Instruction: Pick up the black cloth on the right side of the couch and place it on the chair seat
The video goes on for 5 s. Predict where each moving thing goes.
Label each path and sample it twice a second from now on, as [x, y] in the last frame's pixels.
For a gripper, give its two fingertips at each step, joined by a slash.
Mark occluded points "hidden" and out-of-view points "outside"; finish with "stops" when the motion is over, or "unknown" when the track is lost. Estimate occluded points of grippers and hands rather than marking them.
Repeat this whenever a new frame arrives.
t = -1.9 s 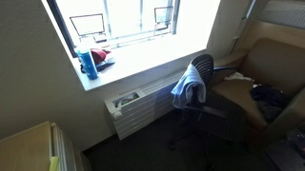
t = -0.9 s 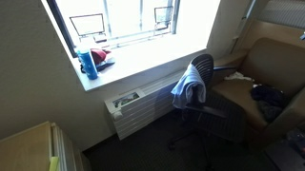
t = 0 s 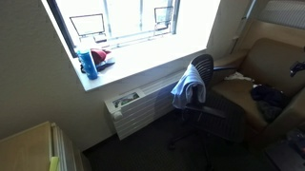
robot gripper: [291, 76]/[291, 69] [284, 76]/[284, 69] [280, 76]/[280, 71] [279, 77]/[279, 72] [280, 78]/[280, 73] [286, 79]/[286, 74] [281, 84]/[282, 78] [276, 91]/[277, 85] [273, 94]/[274, 87] [271, 95]/[271, 90] [271, 92]/[271, 90]

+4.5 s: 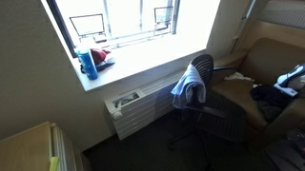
black cloth: [268, 95] [268, 95] [267, 92] [261, 77] [251, 61] [249, 59] [261, 74] [254, 82] [247, 88] [236, 93] [226, 88]
robot gripper: [271, 95]/[271, 90] [271, 92]/[271, 91] [270, 83]/[270, 82] [270, 57]/[270, 55] [269, 34]/[268, 32] [276, 25]/[275, 23] [285, 31]/[284, 29] [275, 47]/[274, 45] [264, 60]/[263, 59] [251, 67]/[250, 66] [240, 60]/[239, 58]

